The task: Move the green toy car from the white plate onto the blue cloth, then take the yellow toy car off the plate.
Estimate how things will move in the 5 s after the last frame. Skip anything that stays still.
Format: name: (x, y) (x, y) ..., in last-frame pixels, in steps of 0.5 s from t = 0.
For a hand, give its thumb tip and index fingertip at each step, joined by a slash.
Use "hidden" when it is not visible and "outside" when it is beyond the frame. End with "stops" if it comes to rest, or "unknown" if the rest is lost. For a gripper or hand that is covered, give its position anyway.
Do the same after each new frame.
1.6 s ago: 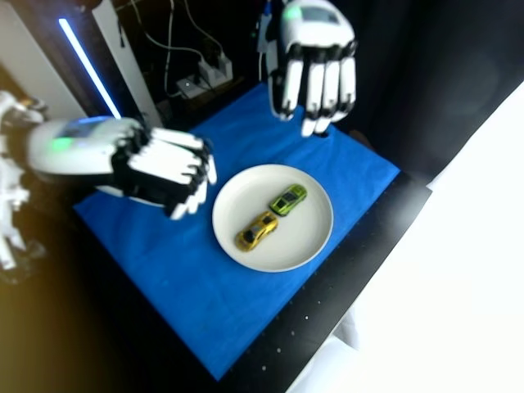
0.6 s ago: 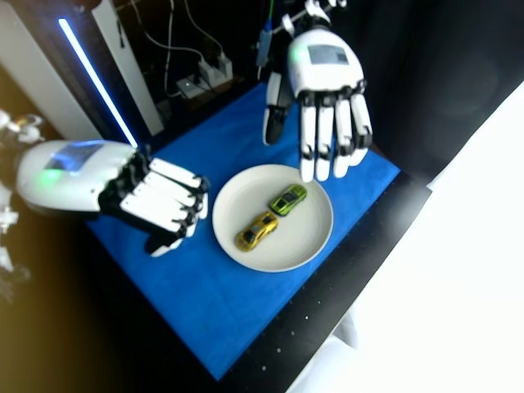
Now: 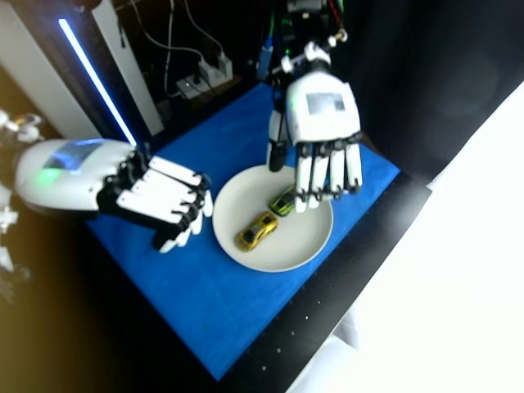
green toy car: (288, 200) (288, 200) (288, 200) (288, 200) (288, 200) (287, 203) (285, 190) (284, 174) (266, 145) (252, 127) (243, 130)
right robot hand: (274, 170)/(300, 210) (274, 175)/(298, 215) (273, 181)/(296, 220) (273, 186)/(294, 223) (275, 188)/(292, 221) (281, 192)/(294, 216) (281, 182)/(294, 200) (280, 167)/(293, 181) (261, 137)/(269, 149) (245, 119)/(252, 130) (233, 113)/(249, 135)

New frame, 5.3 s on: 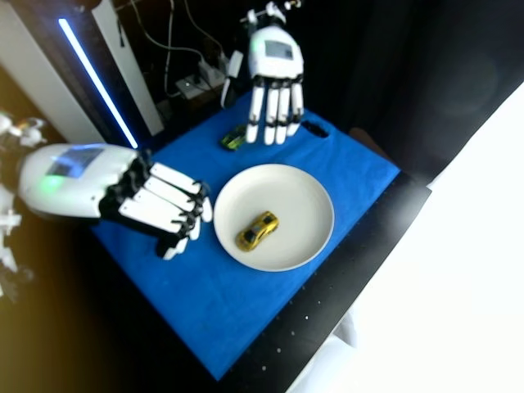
left robot hand: (159, 212)/(207, 220) (172, 214)/(222, 222) (212, 224)/(258, 226) (232, 230)/(274, 233) (236, 225)/(278, 229) (237, 220)/(280, 226) (239, 219)/(280, 226) (240, 219)/(280, 227) (241, 219)/(282, 228) (243, 221)/(284, 230) (244, 222)/(287, 231)
right robot hand: (225, 106)/(251, 141) (252, 103)/(284, 126) (256, 106)/(287, 126) (259, 110)/(280, 128) (261, 112)/(278, 129) (262, 114)/(276, 127) (262, 114)/(274, 123) (263, 114)/(273, 119) stops

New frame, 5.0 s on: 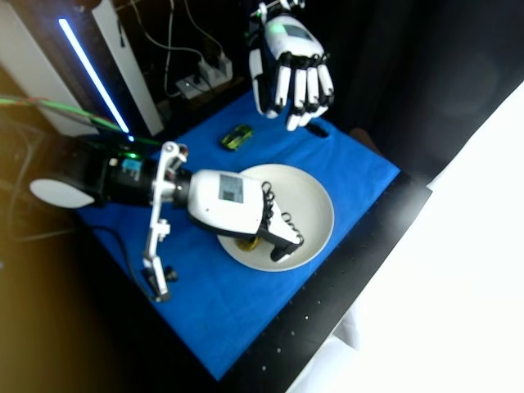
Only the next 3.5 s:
yellow toy car: (257, 231) (257, 232) (256, 234) hidden (195, 213) (188, 209) (180, 203) (172, 198)
left robot hand: (244, 222)/(287, 231) (245, 224)/(278, 231) (247, 226)/(270, 232) (230, 219)/(255, 222) (193, 205)/(218, 208) (179, 198)/(208, 201) (172, 193)/(207, 196) (165, 188)/(206, 192)

